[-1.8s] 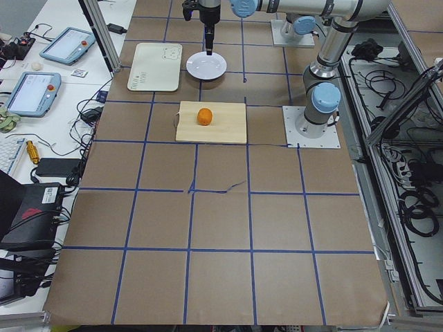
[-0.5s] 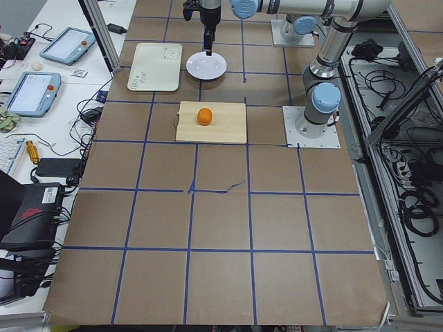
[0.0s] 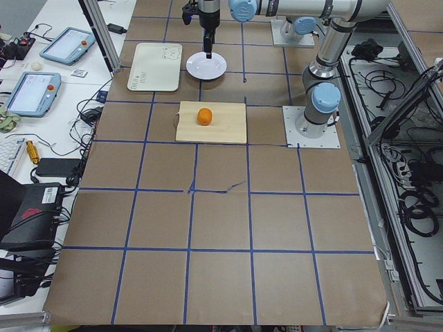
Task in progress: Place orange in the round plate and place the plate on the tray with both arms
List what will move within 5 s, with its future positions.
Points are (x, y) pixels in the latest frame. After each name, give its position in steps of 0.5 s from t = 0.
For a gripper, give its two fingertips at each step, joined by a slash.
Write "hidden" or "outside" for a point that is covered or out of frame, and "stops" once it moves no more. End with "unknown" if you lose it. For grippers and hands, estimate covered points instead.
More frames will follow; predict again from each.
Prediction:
robot's left gripper: (210, 59)/(212, 45) (210, 61)/(212, 47) (210, 62)/(213, 48) (210, 62)/(212, 48) (210, 62)/(212, 48) (210, 63)/(212, 49) (206, 68)/(207, 52) (204, 93)/(203, 77) (210, 119)/(207, 104) (208, 123)/(204, 108) (204, 124)/(202, 113)

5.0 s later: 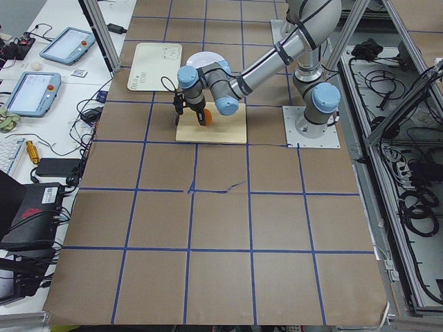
orange: (205, 117) (201, 92) (198, 69) (202, 64) (204, 61) (201, 63) (200, 64) (200, 64) (200, 64) (202, 64) (206, 65)
robot's left gripper: (204, 124)/(202, 112) (197, 110)/(194, 99) (199, 76)/(195, 66) (207, 67)/(202, 57) (205, 68)/(201, 56) (201, 69)/(197, 55) (188, 70)/(188, 56) (187, 72)/(187, 58) (191, 79)/(190, 64) (197, 78)/(196, 63) (202, 76)/(201, 61)
robot's right gripper: outside outside outside outside outside outside (204, 27)/(207, 23) (205, 48)/(208, 46) (204, 54)/(207, 53) (205, 57)/(208, 57) (207, 59)/(210, 59)

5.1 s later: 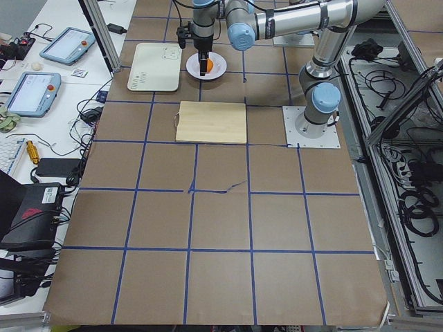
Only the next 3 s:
orange: (206, 65) (200, 62) (192, 59) (170, 58) (156, 58) (155, 60) (154, 61)
round white plate: (206, 66) (202, 63) (196, 60) (173, 60) (159, 60) (158, 62) (157, 64)
robot's right gripper: (207, 59)/(210, 59) (208, 60)/(209, 60) (201, 53)/(201, 53) (177, 45)/(178, 45) (164, 54)/(165, 54) (159, 49)/(162, 48) (163, 21)/(167, 16)

